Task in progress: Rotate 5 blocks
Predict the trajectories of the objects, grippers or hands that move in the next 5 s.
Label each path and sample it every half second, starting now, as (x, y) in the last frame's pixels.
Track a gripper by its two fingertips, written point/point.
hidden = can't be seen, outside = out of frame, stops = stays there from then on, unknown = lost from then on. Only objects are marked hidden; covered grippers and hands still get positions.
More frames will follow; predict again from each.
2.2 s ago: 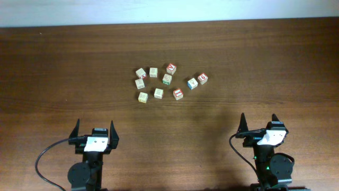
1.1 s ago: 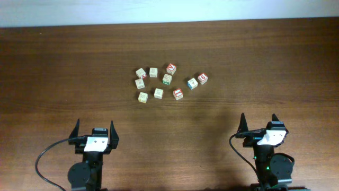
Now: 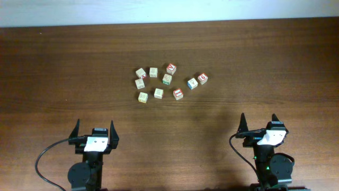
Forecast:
wooden block with red letter I: (178, 94) (178, 94) (178, 94) (178, 94) (178, 94) (178, 94) (178, 94) (178, 94) (178, 94) (179, 101) (183, 118)
robot's left gripper: (81, 120)/(111, 122) (81, 120)/(111, 122) (81, 120)/(111, 122) (81, 120)/(111, 122) (82, 119)/(112, 122) (83, 102)/(114, 108) (92, 62)/(119, 68) stops
robot's right gripper: (244, 114)/(272, 115) (244, 114)/(272, 115) (244, 114)/(272, 115) (244, 114)/(272, 115) (241, 112)/(269, 111) (231, 103)/(259, 93) (214, 79)/(236, 71) (174, 82)/(194, 81) (168, 93)/(181, 90) (176, 96)/(180, 95) (184, 120)/(189, 120)

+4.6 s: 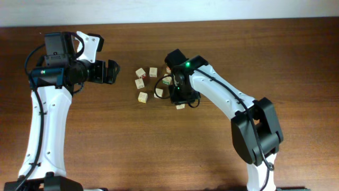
wooden block with red letter I: (180, 104) (185, 124) stops
wooden block with blue face: hidden hidden hidden (192, 84) (192, 84) (197, 99) (200, 113) (198, 120) stops
pale wooden block: (158, 93) (158, 93) (158, 93) (158, 93) (158, 93) (158, 93) (158, 93) (158, 93) (159, 94) (165, 99) (170, 103)
robot's right gripper: (177, 102)/(181, 101) (182, 123)/(189, 123) (182, 84)/(196, 87) (186, 77)/(199, 82) (190, 83)/(195, 85) (185, 103)/(191, 103) (198, 106)/(203, 105) (195, 121)/(202, 121) (189, 105)/(200, 104) (153, 88)/(165, 89) (156, 92)/(164, 93)

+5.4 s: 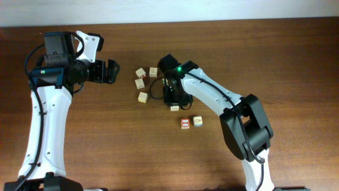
pale wooden block: (174, 107) (175, 117) (175, 122) (175, 123) (175, 123) (175, 123) (175, 123) (177, 123) (178, 123) (180, 123) (181, 123)
wooden block with yellow face: (143, 98) (143, 98) (143, 98) (143, 98) (143, 98) (147, 100) (162, 110) (164, 114) (166, 119) (168, 122) (172, 121)
robot's right gripper: (171, 104)/(177, 104) (171, 121)/(178, 120) (171, 120)/(180, 119) (144, 81)/(152, 81) (138, 90)/(150, 91) (140, 95)/(149, 95) (160, 114)/(167, 114) (163, 124)/(172, 123) (156, 113)/(161, 112) (161, 120)/(162, 120) (168, 119)/(168, 119)

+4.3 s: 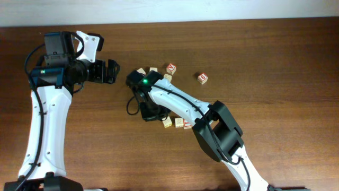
wooden block with yellow face: (167, 122) (170, 121) (174, 121) stops
wooden block with red 6: (202, 79) (202, 79) (202, 79) (202, 79) (199, 85) (196, 92) (194, 95) (192, 93) (187, 83) (181, 84) (181, 84)
robot's left gripper: (94, 63)/(120, 68) (94, 63)/(120, 68) (94, 63)/(120, 68) (94, 63)/(120, 68) (94, 63)/(120, 68) (94, 63)/(120, 68) (94, 63)/(120, 68) (94, 63)/(120, 68) (94, 63)/(120, 68) (94, 63)/(120, 68) (97, 54)/(122, 60)
robot's right gripper: (157, 119)/(157, 119) (168, 120)/(168, 120) (176, 85)/(185, 86) (197, 71)/(209, 76) (197, 78)/(202, 79) (190, 92)/(199, 92) (191, 91)/(200, 91) (188, 90)/(194, 90) (179, 81)/(187, 79) (156, 74)/(178, 71) (193, 71)/(215, 75)

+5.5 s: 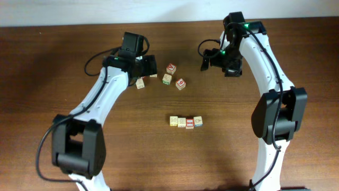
pale block with blue marking: (140, 84) hidden (137, 82) (142, 98) (149, 125) (154, 142) (154, 142) (154, 142) (154, 142) (152, 143) (151, 143)
robot's left gripper: (134, 69)/(153, 65) (133, 80)/(147, 75) (137, 83)/(143, 82) (137, 95)/(145, 94) (118, 98)/(134, 95) (136, 138)/(156, 140) (141, 139)/(157, 143) (144, 139)/(156, 142) (149, 138)/(155, 138) (144, 139)/(155, 137) (141, 141)/(150, 139)

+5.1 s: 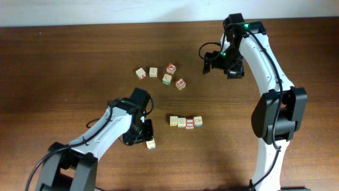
pale block with blue marking: (150, 143) (151, 144) (152, 140) (152, 133) hidden hidden (152, 119) (152, 119) (154, 119) (162, 121) (166, 121)
robot's left gripper: (140, 141)/(150, 139) (145, 143)/(153, 141) (150, 136)/(157, 135) (146, 118)/(157, 117) (149, 138)/(152, 138) (150, 127)/(155, 127) (133, 118)/(133, 118) (142, 119)/(142, 119) (148, 118)/(148, 118) (158, 121)/(158, 121) (162, 118)/(162, 118)
robot's right gripper: (204, 72)/(227, 77) (204, 73)/(227, 77) (204, 73)/(227, 77) (204, 73)/(227, 77) (204, 73)/(227, 77) (204, 73)/(227, 77) (205, 74)/(227, 78) (238, 70)/(239, 70) (235, 82)/(235, 82) stops

